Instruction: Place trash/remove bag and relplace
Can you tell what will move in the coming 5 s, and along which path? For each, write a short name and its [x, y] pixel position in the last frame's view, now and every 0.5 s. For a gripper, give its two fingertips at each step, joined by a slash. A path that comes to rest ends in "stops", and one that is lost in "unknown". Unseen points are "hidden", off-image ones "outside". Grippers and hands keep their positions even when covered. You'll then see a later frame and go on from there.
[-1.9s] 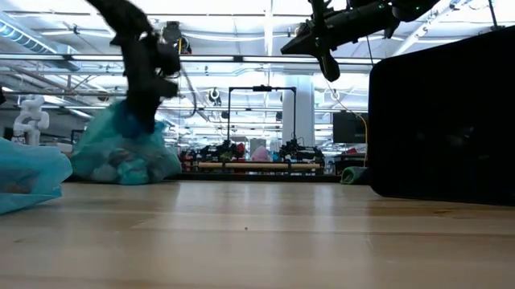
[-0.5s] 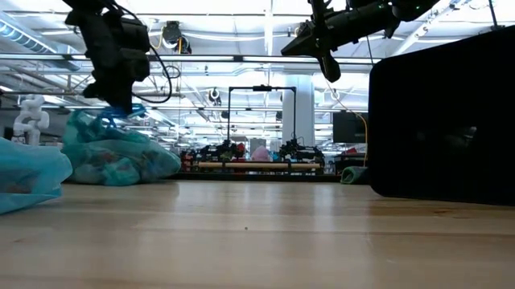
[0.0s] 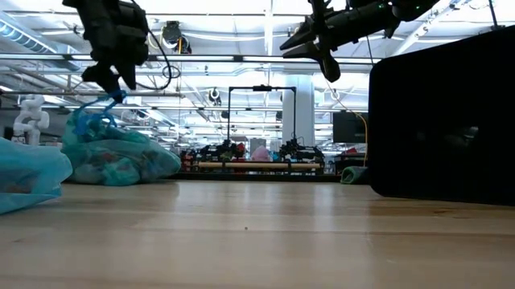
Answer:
robot's left gripper: [121, 100]/[133, 88] [105, 91]/[116, 82] [76, 90]/[87, 86] [79, 91]/[90, 86] [96, 92]/[107, 88] [106, 92]/[118, 88] [106, 92]/[118, 88] [106, 92]/[117, 88] [113, 92]/[128, 88] [180, 23]/[186, 2] outside
robot's right gripper: [281, 49]/[283, 55] [281, 49]/[283, 56] [281, 49]/[283, 56] [281, 48]/[283, 56] [280, 47]/[282, 54] [280, 47]/[283, 54] [280, 47]/[283, 55] [280, 47]/[282, 54] [279, 44]/[281, 52] [276, 28]/[278, 36] [275, 12]/[275, 22]

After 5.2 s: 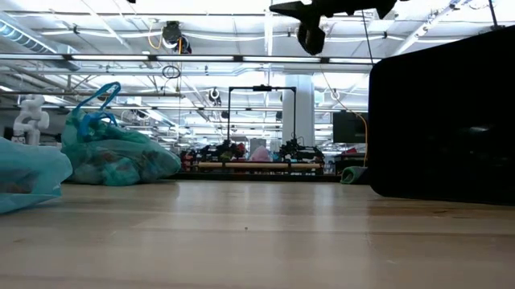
robot's right gripper: outside/[271, 7] [224, 12]/[226, 26] [220, 57]/[225, 66] [401, 14]/[403, 20] [465, 86]/[471, 81] [481, 88]/[481, 88] [469, 46]/[469, 46] outside [412, 47]/[412, 47] [464, 85]/[464, 85] [490, 120]/[490, 120]

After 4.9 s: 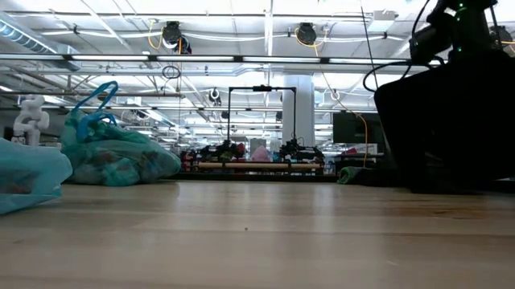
black trash bin: [454, 123] [400, 131] [357, 138] [359, 140] [359, 140] [359, 140] [338, 139] [295, 109] [239, 101] [218, 108] [218, 108]
robot's left gripper: outside outside outside outside [197, 11]/[197, 11] [246, 64]/[246, 64] [282, 81]/[282, 81] [277, 57]/[277, 57] [275, 26]/[275, 26] outside [122, 48]/[122, 48]
robot's right gripper: [493, 114]/[493, 114] [464, 127]/[464, 127] [410, 113]/[410, 113] [441, 86]/[441, 86] [429, 105]/[429, 105] [425, 113]/[425, 113] [402, 126]/[402, 126] [368, 140]/[368, 140] [329, 143]/[329, 143] [330, 102]/[330, 102] [318, 95]/[318, 95]

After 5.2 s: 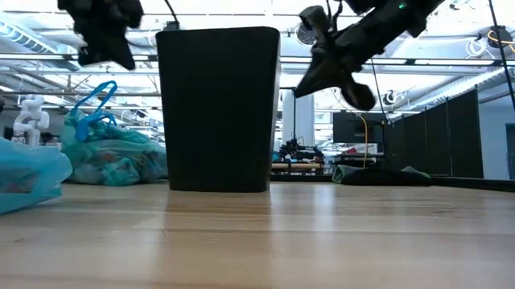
black trash bin: [218, 108] [231, 113] [245, 118] [241, 123] stops
empty light blue trash bag: [24, 174] [24, 174] [24, 174] [24, 174] [24, 174] [24, 174] [24, 174] [24, 174] [47, 176] [75, 177] [93, 178]
robot's left gripper: [134, 68]/[134, 68] [179, 90]/[179, 90] [200, 101]/[200, 101] [182, 90]/[182, 90] [119, 49]/[119, 49] outside outside outside [6, 158]/[6, 158] [186, 143]/[186, 143] [92, 88]/[92, 88]
robot's right gripper: [295, 95]/[295, 95] [278, 108]/[278, 108] [286, 115]/[286, 115] [307, 126]/[307, 126] [327, 73]/[327, 73] [316, 70]/[316, 70] [289, 75]/[289, 75] [290, 79]/[290, 79] [292, 80]/[292, 80] [294, 77]/[294, 77] [304, 77]/[304, 77]

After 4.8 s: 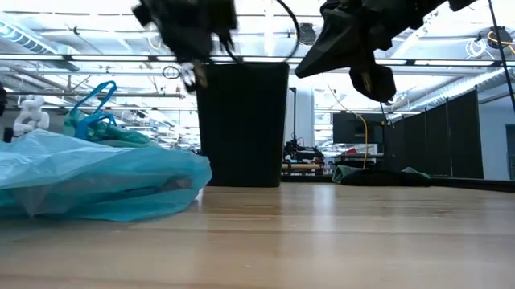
empty light blue trash bag: [93, 178] [93, 178] [122, 179] [127, 178] [127, 178] [127, 178] [122, 178] [116, 178] [113, 178] [115, 178] [134, 159]
robot's left gripper: [208, 56]/[208, 56] [25, 145]/[25, 145] [153, 154]/[153, 154] [221, 33]/[221, 33] [84, 83]/[84, 83] [16, 89]/outside [61, 114]/[73, 90] [26, 132]/[61, 109] outside/[19, 125] outside outside
robot's right gripper: [297, 74]/[297, 74] [303, 78]/[303, 78] [301, 79]/[301, 79] [299, 79]/[299, 79] [299, 71]/[300, 78] [282, 94]/[290, 121] [341, 112]/[345, 127] [386, 96]/[384, 107] [384, 112]/[382, 120] [406, 142]/[404, 151] [404, 141]/[403, 151]

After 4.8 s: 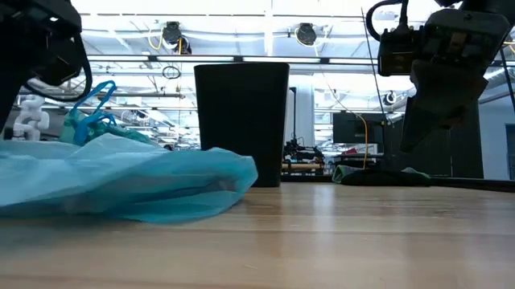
empty light blue trash bag: [117, 178] [158, 130] [199, 81] [230, 41] [245, 14] [268, 19] [236, 29] [229, 30] [223, 30] [298, 48] [367, 50]
robot's left gripper: outside [68, 116]/[68, 116] outside outside outside outside outside outside outside outside outside
robot's right gripper: [405, 141]/[404, 151] [395, 131]/[394, 143] [376, 63]/[374, 86] outside/[358, 3] outside outside outside outside outside outside outside

